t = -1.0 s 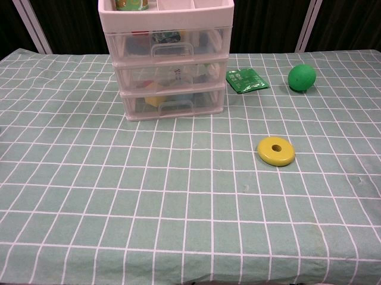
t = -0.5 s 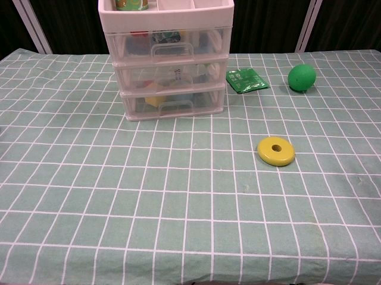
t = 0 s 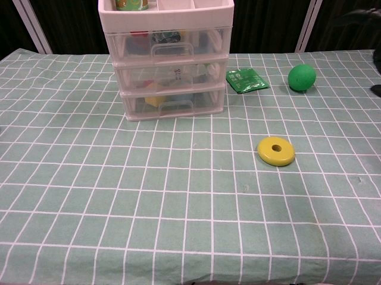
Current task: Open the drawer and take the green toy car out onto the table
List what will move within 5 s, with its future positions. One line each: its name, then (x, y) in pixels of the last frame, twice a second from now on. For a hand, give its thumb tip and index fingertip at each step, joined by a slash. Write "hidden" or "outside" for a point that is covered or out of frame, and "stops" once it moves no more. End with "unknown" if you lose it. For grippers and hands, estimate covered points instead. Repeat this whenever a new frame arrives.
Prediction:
green toy car: (166, 37) (166, 37) (166, 37) (167, 35) (174, 38) (173, 40) (173, 40) (173, 40) (176, 41) (186, 53) (196, 65)
clear plastic drawer: (170, 43) (170, 43) (170, 42) (171, 41) (179, 44) (180, 47) (180, 47) (180, 47) (184, 51) (195, 62) (204, 71)
white plastic drawer cabinet: (170, 56) (170, 56) (170, 56) (171, 55) (178, 58) (178, 59) stops
small red cup: (140, 33) (140, 33) (140, 33) (141, 32) (145, 35) (143, 35) (143, 35) (143, 35) (145, 37) (150, 46) (155, 64)
teal binder clip: hidden hidden hidden hidden hidden (167, 36) (167, 36) (167, 36) (170, 38) (176, 48) (184, 57)
yellow pear-shaped toy: (180, 30) (180, 30) (180, 30) (181, 29) hidden (183, 31) (183, 31) (183, 31) (186, 33) (192, 42) (199, 50)
silver robot hand: (371, 89)/(333, 23) (251, 78)/(210, 55) (218, 72)/(180, 54) (218, 63)/(184, 50) (224, 65)/(195, 53) (232, 71)/(201, 57) (233, 64)/(196, 39) (231, 55)/(199, 30) (230, 59)/(210, 46) (246, 68)/(231, 61) (263, 79)/(246, 74)

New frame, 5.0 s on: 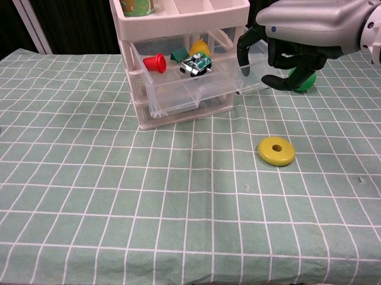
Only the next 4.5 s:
green toy car: (196, 65) (196, 65) (196, 65) (198, 66) (205, 33) (217, 71) (205, 156) (198, 188) (195, 191) (195, 191)
silver robot hand: (263, 79)/(246, 74) (267, 39)/(230, 17) (219, 60)/(185, 37) (215, 71)/(188, 53) (220, 45)/(194, 25) (236, 85)/(204, 61) (225, 164)/(194, 147) (229, 179)/(194, 159) (281, 128)/(226, 75) outside

